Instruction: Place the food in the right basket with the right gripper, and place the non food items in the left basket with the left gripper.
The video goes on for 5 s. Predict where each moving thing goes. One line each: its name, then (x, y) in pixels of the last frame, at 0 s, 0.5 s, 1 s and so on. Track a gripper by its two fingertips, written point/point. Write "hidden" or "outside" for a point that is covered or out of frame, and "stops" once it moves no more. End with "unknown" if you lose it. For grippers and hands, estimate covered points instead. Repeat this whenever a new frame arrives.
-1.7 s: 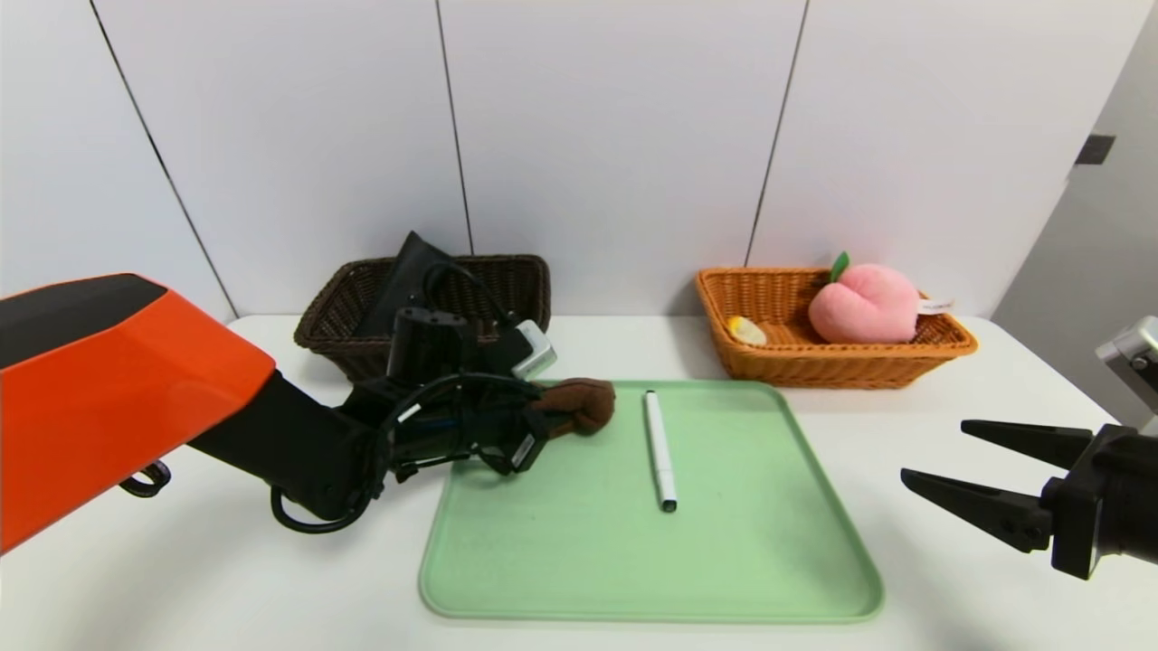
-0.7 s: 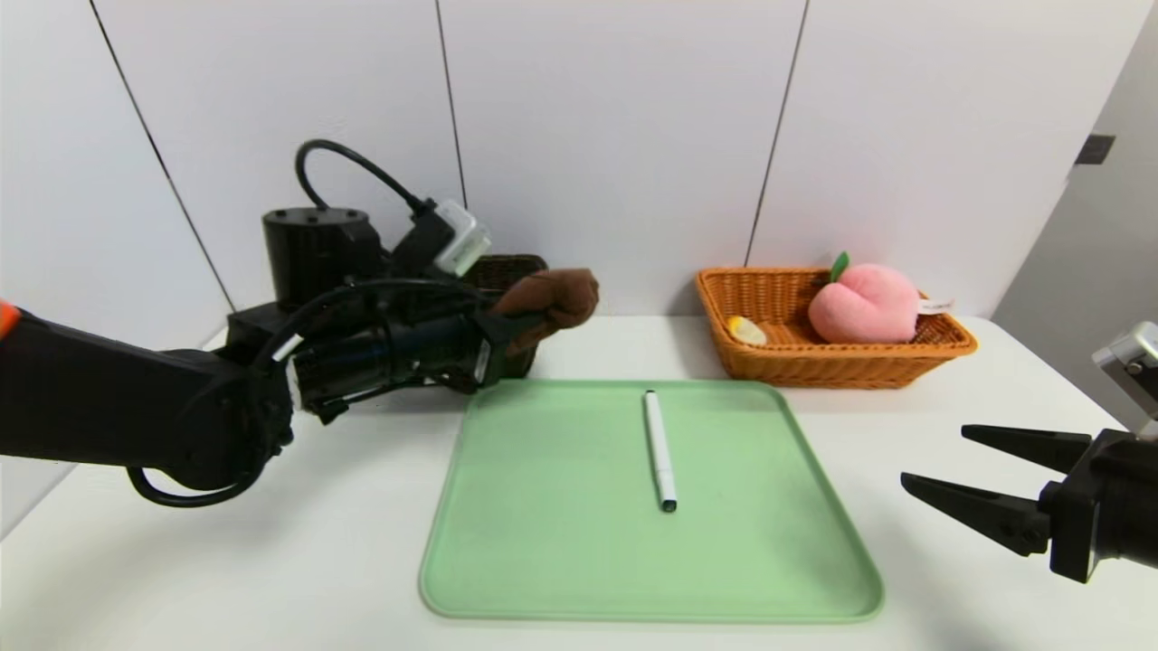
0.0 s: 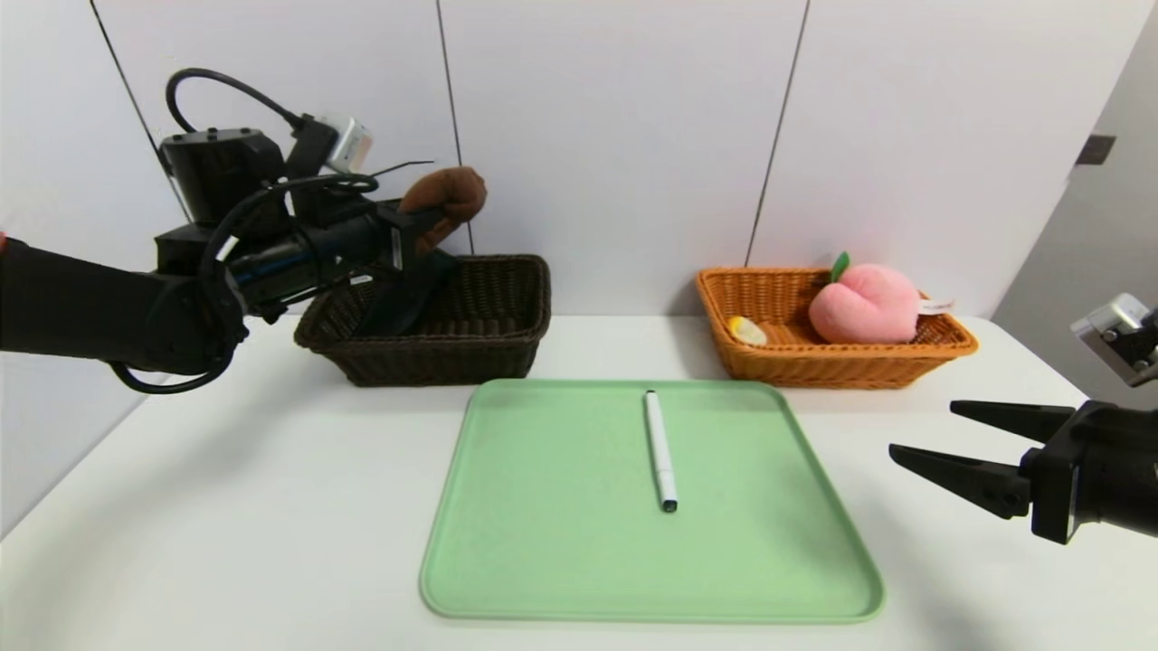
brown plush toy: (441, 204) (448, 254) (455, 304) (476, 319) hidden hidden hidden (483, 322) stops
robot's left gripper: (428, 208)/(441, 213) (446, 248)/(457, 253) (437, 238)/(471, 255) (429, 236)/(478, 260) (407, 205)/(473, 226) (461, 236)/(542, 254) (554, 288)/(645, 310) (592, 361)/(687, 378) (614, 413)/(705, 435) (616, 438)/(703, 462) (617, 443)/(700, 466)
robot's right gripper: (908, 457)/(968, 414) (904, 457)/(964, 414) (901, 456)/(961, 414) (897, 458)/(957, 416) (895, 453)/(954, 413) (898, 451)/(958, 410) (899, 456)/(959, 415) (897, 463)/(956, 421) (897, 474)/(956, 431) (899, 480)/(958, 437) (900, 484)/(959, 440)

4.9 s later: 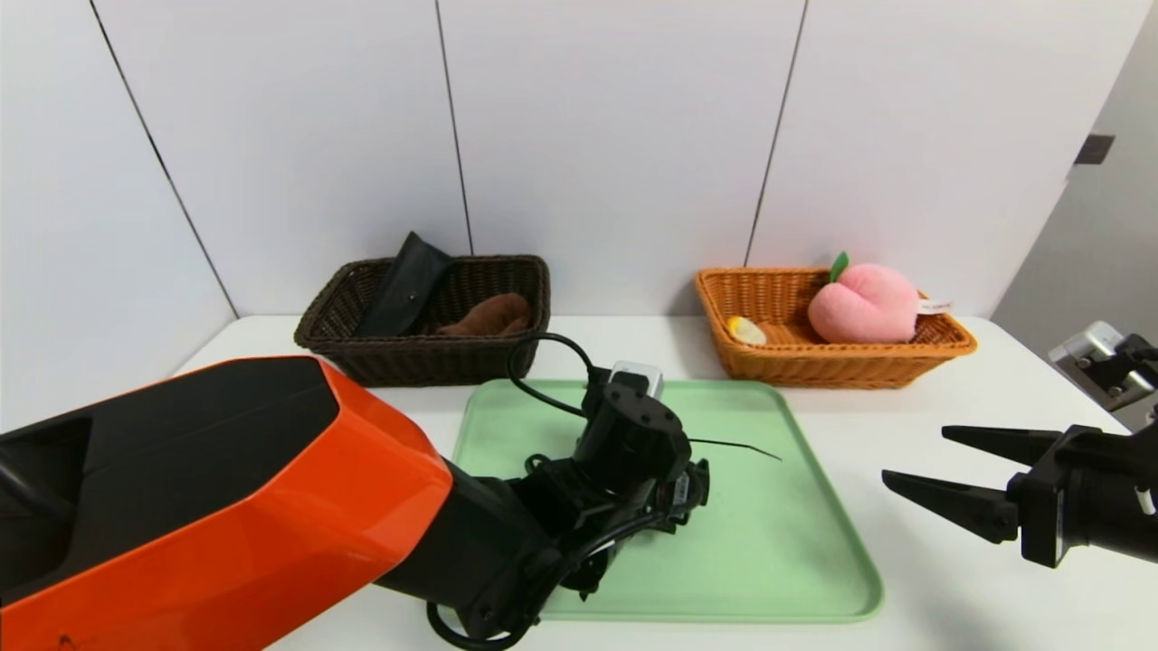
white marker pen: hidden hidden hidden (654, 446) (581, 376) (508, 306) (445, 246) hidden hidden hidden hidden
robot's left gripper: (618, 442)/(701, 465) (614, 443)/(694, 466) (634, 449)/(663, 457) (643, 451)/(651, 454) (628, 382)/(636, 385) (508, 272)/(516, 274) (443, 256)/(449, 257) (436, 268)/(462, 274) (419, 246)/(472, 257) (339, 216)/(411, 226) (215, 258)/(317, 270)
robot's right gripper: (900, 484)/(959, 440) (901, 484)/(960, 439) (902, 483)/(961, 439) (903, 485)/(962, 440) (903, 484)/(962, 439) (902, 490)/(961, 445) (902, 498)/(960, 452) (903, 498)/(961, 451) (903, 487)/(962, 443) (922, 385)/(999, 355) (995, 436)/(1077, 395)

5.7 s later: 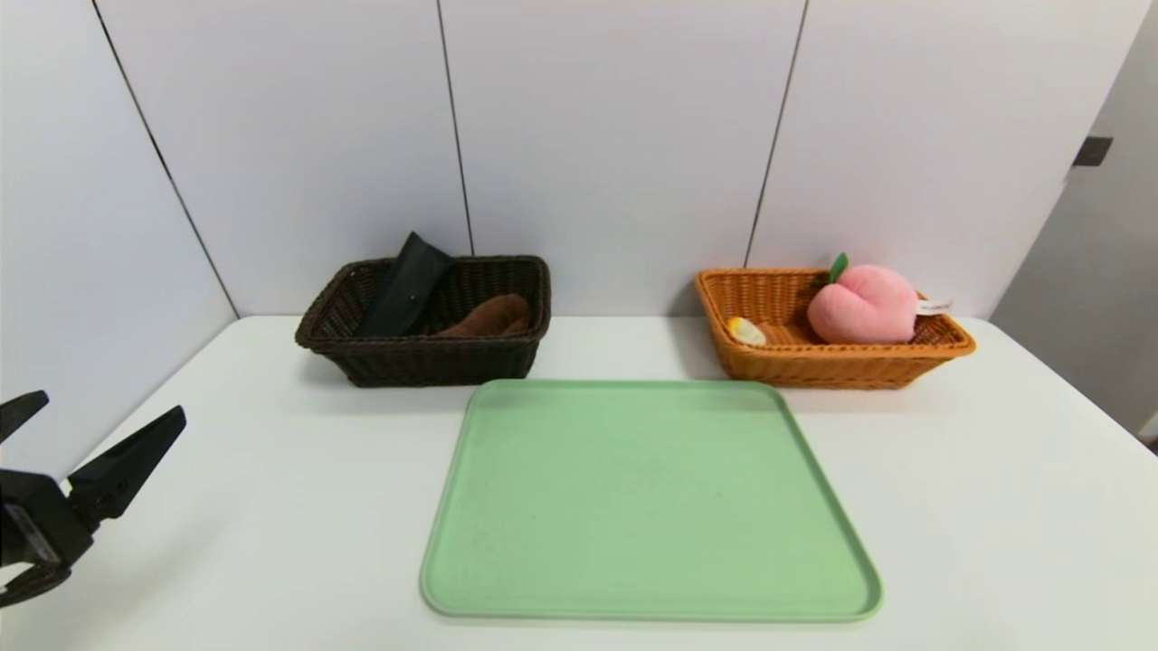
robot's left gripper: (32, 409)/(168, 418) outside/(110, 518) outside outside outside outside outside outside outside outside outside

